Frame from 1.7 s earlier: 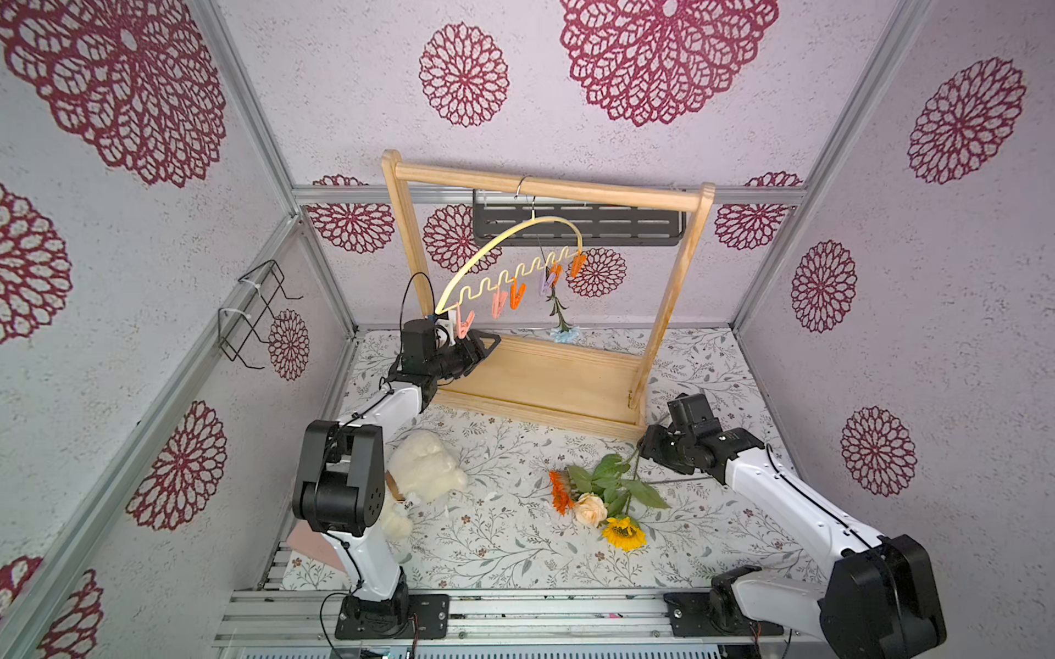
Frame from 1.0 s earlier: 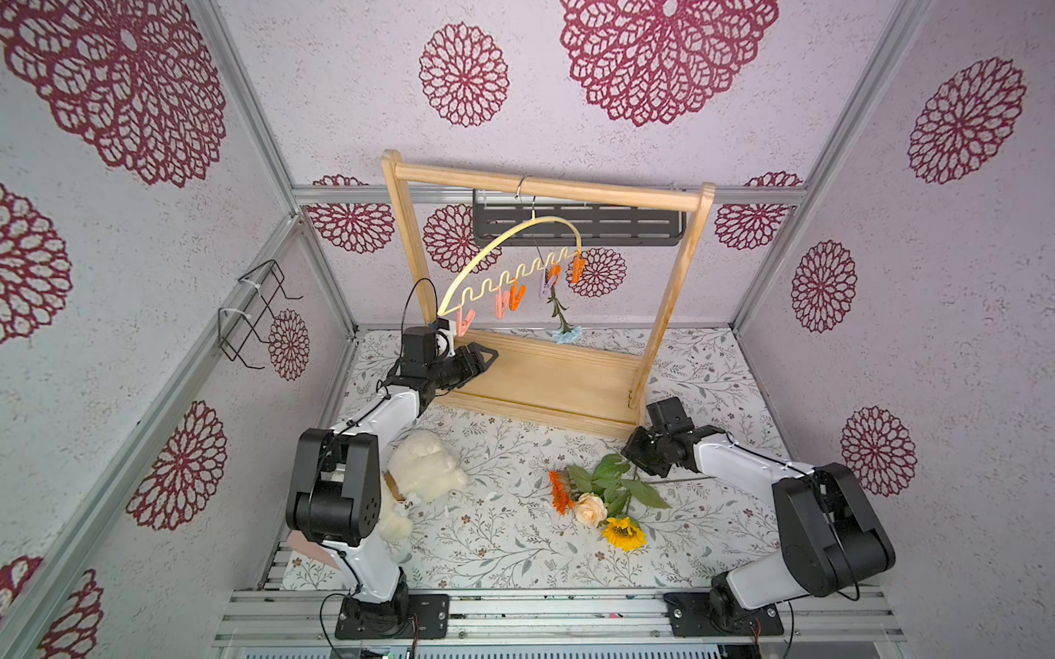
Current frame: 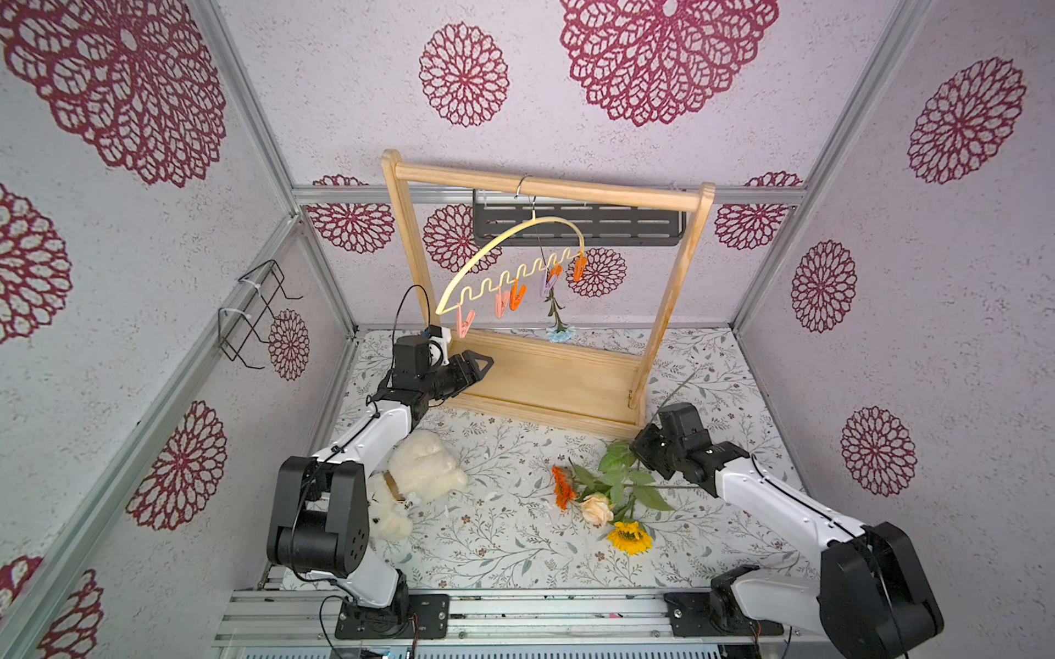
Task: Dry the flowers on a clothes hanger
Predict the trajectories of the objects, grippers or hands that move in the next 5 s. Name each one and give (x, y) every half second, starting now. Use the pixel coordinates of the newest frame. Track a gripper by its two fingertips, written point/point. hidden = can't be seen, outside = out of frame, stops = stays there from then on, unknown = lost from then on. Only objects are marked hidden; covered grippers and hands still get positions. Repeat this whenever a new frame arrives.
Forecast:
peach rose with stem: (623, 465) (624, 435) (612, 422) (582, 431) (565, 432) (559, 428) (558, 426) (557, 425) (555, 423) (530, 416) (504, 410)
robot's left gripper: (475, 373)/(492, 361) (444, 386)/(463, 372) (445, 379)/(464, 377) (519, 389)/(539, 413) (546, 393)/(558, 411) (555, 400)/(561, 410) (559, 407)/(560, 408) (558, 398)/(564, 407) (562, 399)/(563, 401) (525, 387)/(526, 388) (491, 382)/(492, 382)
robot's right gripper: (633, 446)/(634, 448) (629, 411)/(630, 411) (604, 412)/(606, 411) (573, 419)/(574, 417) (556, 426)/(557, 424) (552, 420)/(553, 418) (551, 416)/(552, 415) (551, 416)/(552, 415) (551, 417)/(554, 413) (565, 405)/(576, 388) (563, 344)/(584, 332)

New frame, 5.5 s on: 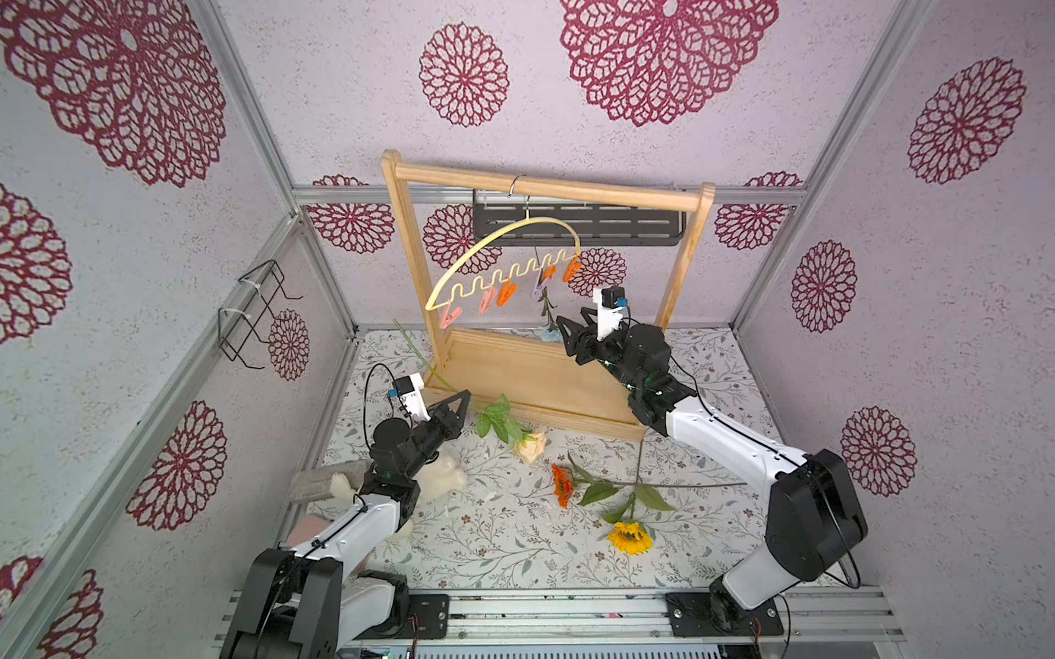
peach rose with stem: (480, 409) (474, 396) (474, 384) (478, 379) (480, 377) (481, 374) (484, 367) (491, 344) (509, 338) (518, 331) (523, 330)
robot's left gripper: (466, 393)/(467, 393) (458, 383)/(459, 383) (459, 369)/(460, 369) (465, 365)/(466, 364) (467, 361)/(468, 361) (469, 363)/(469, 362) (470, 358)/(471, 357) (476, 328)/(476, 327) (499, 320)/(499, 320) (507, 314)/(508, 313) (514, 305)/(515, 304)
robot's right gripper: (559, 318)/(582, 310) (542, 303)/(567, 294) (531, 288)/(551, 278) (526, 283)/(545, 277) (531, 279)/(545, 276) (530, 279)/(540, 276) (529, 281)/(536, 278) (527, 290)/(532, 288) (526, 301)/(530, 298) stops

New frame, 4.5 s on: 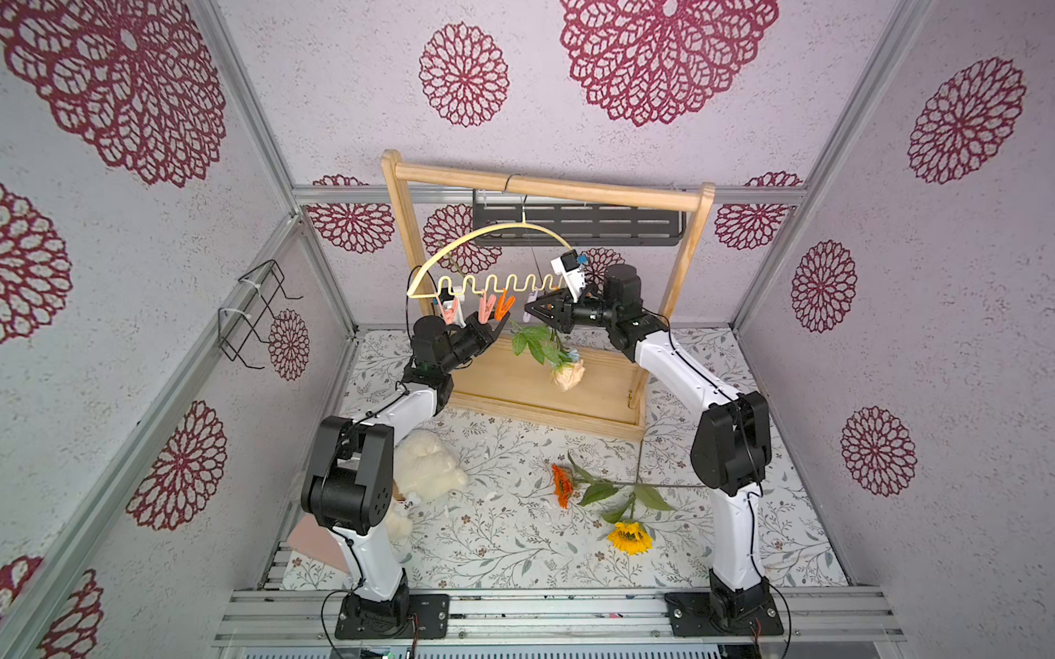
peach rose with stem: (518, 331) (523, 330) (528, 331) (530, 333) (530, 333) (529, 333) (529, 333) (529, 333) (529, 323) (520, 308) (528, 303)
yellow clothes hanger with clothespins: (495, 270) (496, 272) (497, 272) (499, 272) (500, 273) (501, 273) (498, 272) (499, 272) (502, 274) (510, 278) (519, 278)
light blue flower with stem: (552, 321) (548, 320) (550, 323) (551, 323) (550, 324) (550, 325) (549, 326) (549, 325) (536, 317) (517, 312) (532, 314)
robot's left gripper: (507, 314)/(508, 313) (514, 305)/(515, 304) (517, 306)/(518, 306) (521, 311)/(521, 310) (520, 310)/(520, 309) (520, 309)/(520, 308) (520, 309)/(521, 308) (520, 309)/(521, 307) (516, 308)/(519, 303) (503, 310)/(508, 304) (486, 325)/(491, 319)
robot's right gripper: (527, 306)/(530, 303) (527, 308)/(530, 304) (529, 309)/(532, 305) (530, 308)/(533, 304) (531, 310)/(534, 306) (532, 311)/(535, 307) (531, 313)/(536, 305) (530, 315)/(536, 304) (534, 309)/(545, 297) (541, 314)/(553, 301) (562, 342)/(577, 327)

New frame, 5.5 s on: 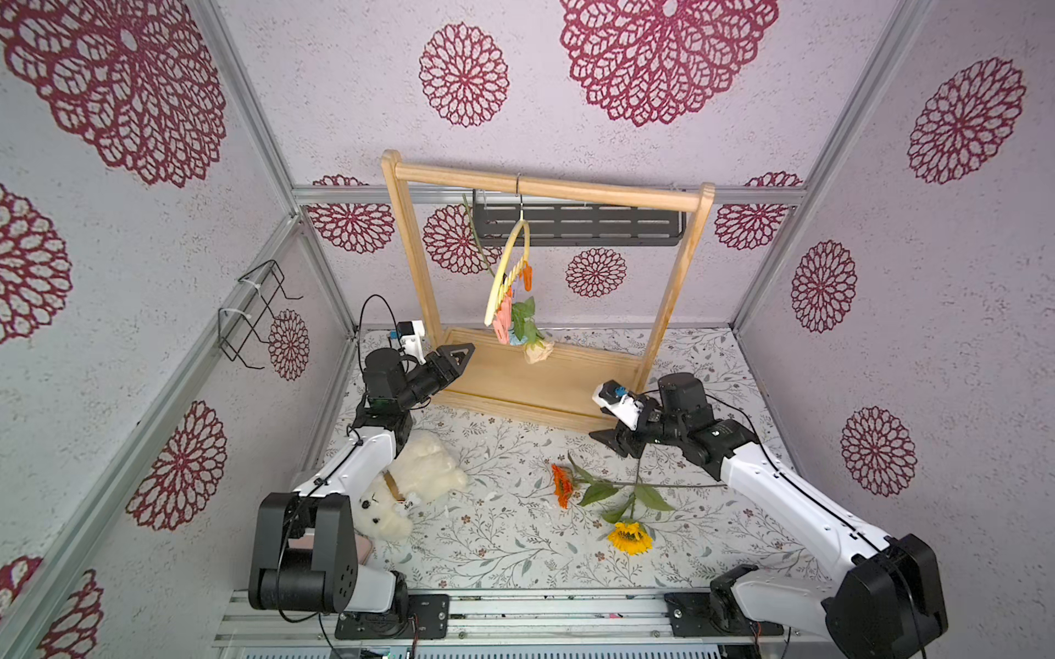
orange flower with stem: (608, 484) (608, 484) (608, 484) (608, 484) (608, 484) (608, 487) (609, 486) (614, 467) (625, 443) (601, 428) (582, 432)
robot's left gripper: (464, 355)/(472, 347) (452, 379)/(465, 370) (453, 383)/(467, 375) (461, 385)/(476, 378) (461, 386)/(477, 379) (460, 386)/(477, 380) (460, 386)/(476, 380) (462, 377)/(479, 373) (451, 355)/(473, 356) (503, 370)/(520, 387) (555, 400)/(568, 423)
robot's right gripper: (590, 436)/(600, 412) (628, 478)/(634, 451) (635, 443)/(662, 442) (656, 482)/(674, 504) (660, 484)/(671, 503) (661, 480)/(666, 488) (659, 478)/(660, 481) (660, 443)/(660, 445) (652, 394)/(653, 394) (593, 402)/(594, 400) (576, 402)/(577, 400)

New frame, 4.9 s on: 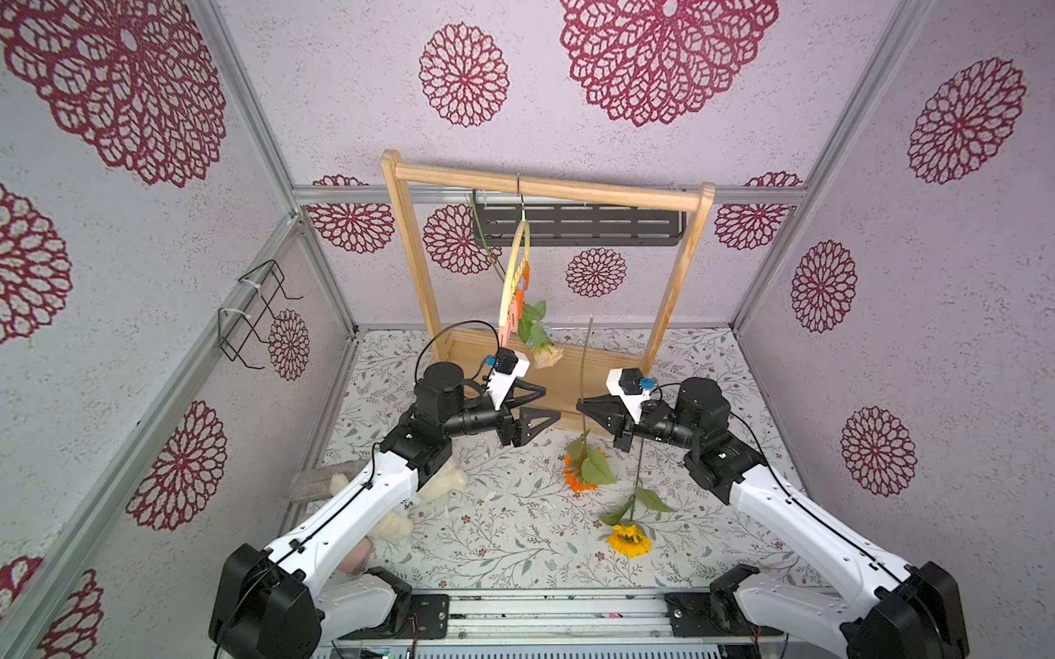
orange flower with stem: (584, 433) (574, 428) (575, 436) (577, 442) (549, 439) (529, 438) (503, 421) (491, 386) (488, 360) (495, 356) (502, 357)
robot's left gripper: (546, 393)/(560, 416) (572, 410)/(580, 425) (577, 414)/(579, 418) (578, 417)/(579, 419) (544, 415)/(545, 417) (519, 415)/(521, 417) (495, 409)/(497, 411) (462, 365)/(464, 366) (462, 324)/(464, 324) (470, 320)/(472, 320) (475, 321)/(477, 321)
robot's right gripper: (577, 406)/(577, 404) (571, 399)/(571, 397) (567, 404)/(567, 402) (565, 405)/(567, 400) (564, 400)/(572, 379) (565, 361)/(578, 347) (552, 345)/(565, 331) (541, 323)/(553, 308) (522, 313)/(531, 297) (514, 301)/(519, 289) (511, 304)/(517, 290)

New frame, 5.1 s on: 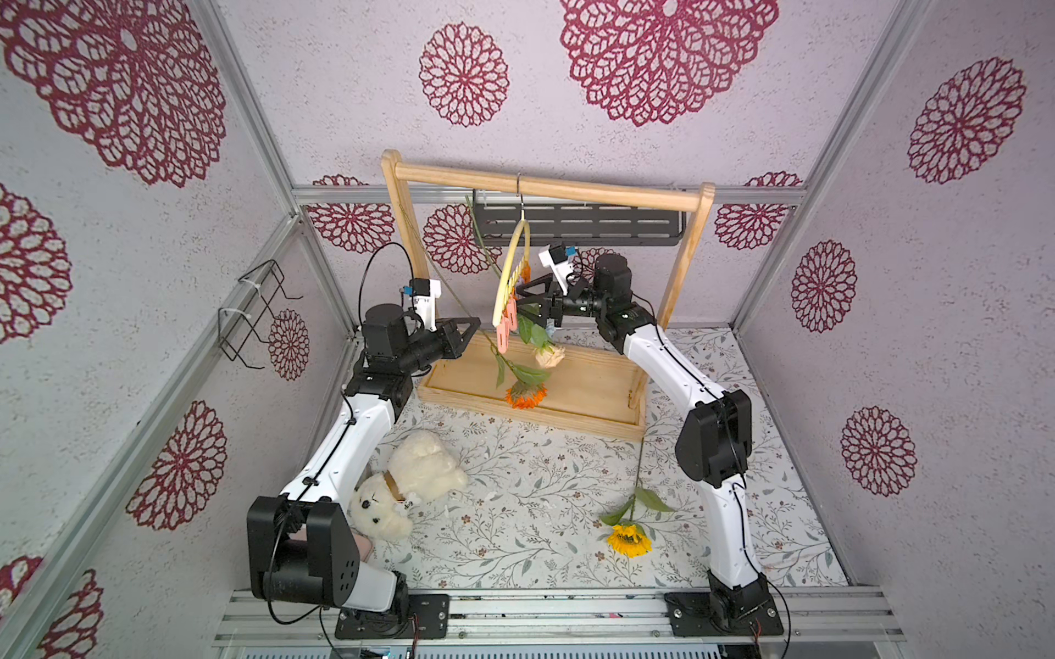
orange flower with stem: (503, 358) (509, 358) (509, 358) (510, 356) (511, 355) (513, 353) (514, 353) (518, 334) (521, 336) stops
robot's left gripper: (476, 321)/(478, 321) (480, 320)/(482, 319) (481, 319)/(483, 319) (482, 317)/(483, 316) (483, 317)/(484, 317) (483, 315)/(485, 315) (485, 315)/(486, 315) (488, 297)/(489, 297) (500, 296)/(501, 295) stops

